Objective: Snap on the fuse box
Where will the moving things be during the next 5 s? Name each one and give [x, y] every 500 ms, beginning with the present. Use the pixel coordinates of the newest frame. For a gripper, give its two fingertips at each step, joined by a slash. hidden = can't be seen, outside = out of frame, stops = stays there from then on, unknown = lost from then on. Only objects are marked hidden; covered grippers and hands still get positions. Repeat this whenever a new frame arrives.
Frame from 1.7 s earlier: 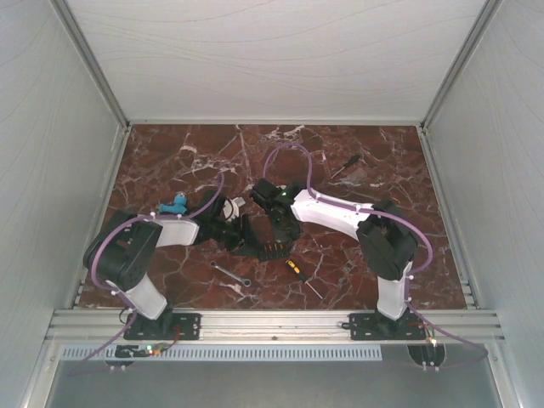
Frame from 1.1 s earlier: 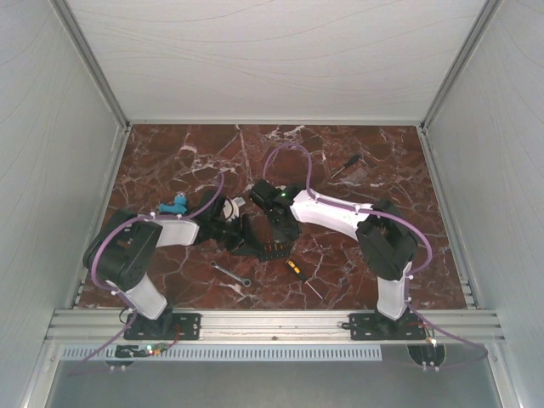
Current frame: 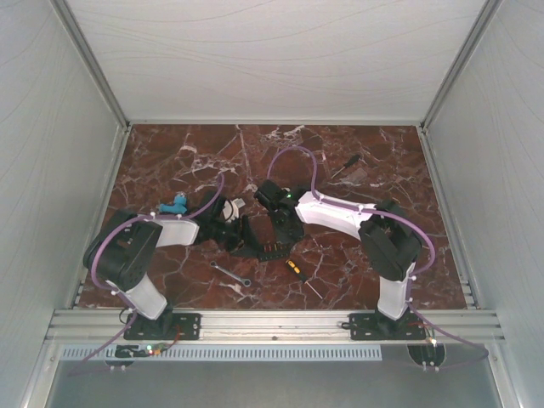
black fuse box base: [275, 252] [275, 252] [275, 252] [275, 252] [274, 252] [273, 252] [270, 240] [269, 232] stops
clear plastic fuse box cover: [354, 178] [354, 178] [354, 178] [354, 178] [354, 178] [354, 178] [354, 178] hidden [354, 178] [355, 180] [355, 191]
robot's left gripper: [258, 255]/[264, 251] [258, 255]/[264, 251] [258, 255]/[264, 251] [258, 255]/[264, 251] [256, 254]/[263, 250] [237, 237]/[253, 229] [212, 227]/[232, 217] [207, 214]/[229, 206] [198, 211]/[224, 205] [203, 213]/[228, 208] [234, 228]/[254, 222]
robot's right gripper: [284, 246]/[288, 245] [286, 242]/[288, 242] [286, 245]/[287, 245] [287, 249]/[288, 248] [284, 245]/[287, 245] [274, 259]/[277, 258] [280, 247]/[286, 245] [303, 203]/[321, 202] [338, 174]/[361, 181] [348, 181]/[361, 186] [352, 201]/[362, 204]

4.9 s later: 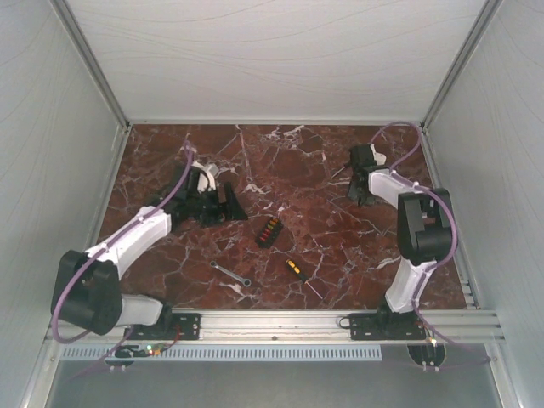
black fuse box base: [269, 232] [271, 231] [276, 226] [280, 224] stops
clear plastic fuse box cover: [357, 190] [342, 199] [322, 205] [297, 215] [285, 222] [283, 223] stops
robot's left gripper: [227, 223]/[247, 217] [256, 240]/[274, 232] [283, 242]/[299, 233] [245, 232]/[260, 218] [213, 213]/[235, 203] [205, 215]/[229, 206] stops
robot's right gripper: [355, 199]/[364, 202] [334, 209]/[345, 211] [321, 211]/[332, 211] [292, 222]/[302, 219] [285, 232]/[296, 229] [283, 233]/[294, 231] [280, 231]/[291, 229] [280, 227]/[291, 225] [279, 230]/[293, 227] [279, 217]/[289, 214] [278, 213]/[285, 210]

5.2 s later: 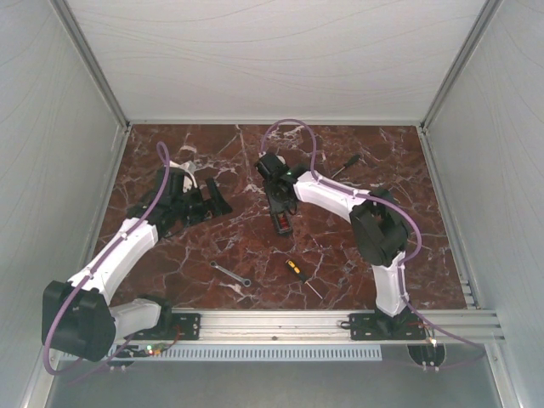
robot's left gripper: [207, 218]/[231, 209] [210, 220]/[233, 212] [230, 221]/[249, 213] [263, 214]/[278, 207] [272, 219]/[278, 216] [274, 223]/[281, 220] [223, 198]/[245, 189] [158, 207]/[181, 191] [155, 209]/[182, 200] [167, 192]/[194, 190] [169, 192]/[196, 191]
robot's right gripper: [277, 212]/[284, 210] [276, 213]/[282, 211] [284, 219]/[292, 217] [287, 216]/[292, 216] [286, 226]/[290, 226] [280, 232]/[284, 232] [322, 184]/[345, 188] [360, 203]/[386, 207] [355, 201]/[384, 202] stops

